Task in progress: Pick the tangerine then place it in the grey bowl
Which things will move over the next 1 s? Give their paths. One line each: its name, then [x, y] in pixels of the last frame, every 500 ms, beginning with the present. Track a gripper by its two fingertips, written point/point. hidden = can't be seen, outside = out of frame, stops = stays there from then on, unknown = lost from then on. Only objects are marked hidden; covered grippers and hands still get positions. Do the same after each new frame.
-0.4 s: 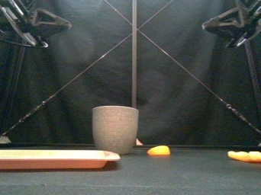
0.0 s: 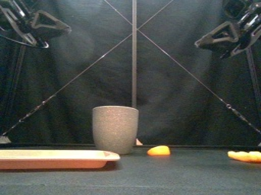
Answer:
left gripper: [70, 30]/[69, 31] [72, 33]/[71, 34] [73, 35]/[72, 37]
right gripper: [196, 44]/[197, 45] [172, 68]/[174, 70] [159, 106]/[162, 108]

